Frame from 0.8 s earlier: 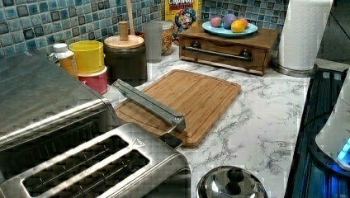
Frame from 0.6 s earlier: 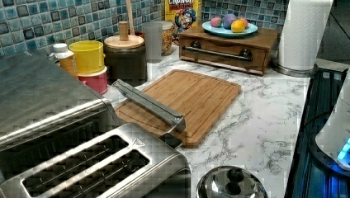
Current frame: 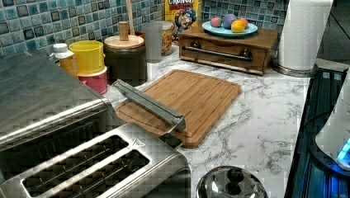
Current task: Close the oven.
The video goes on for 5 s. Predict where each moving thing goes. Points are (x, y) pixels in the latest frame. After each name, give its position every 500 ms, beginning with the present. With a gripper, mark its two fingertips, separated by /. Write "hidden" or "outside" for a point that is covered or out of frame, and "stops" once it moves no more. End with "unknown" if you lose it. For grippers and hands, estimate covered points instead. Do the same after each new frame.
black robot gripper: outside outside (167, 22)/(171, 23) (162, 41)/(166, 43) (158, 58)/(162, 60) (156, 72)/(160, 74) (154, 85)/(157, 88) (151, 92)/(155, 94) (149, 99)/(153, 101) (147, 99)/(151, 101) (145, 95)/(149, 97)

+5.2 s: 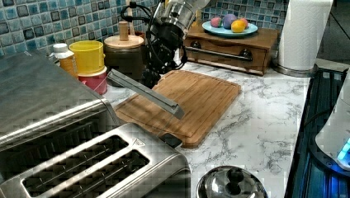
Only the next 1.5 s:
glass oven door with metal handle: (132, 108) (122, 100) (109, 94) (98, 95)
black robot gripper: (142, 90)/(147, 92) (120, 73)/(125, 75) (84, 56)/(89, 59) (72, 53)/(78, 55)

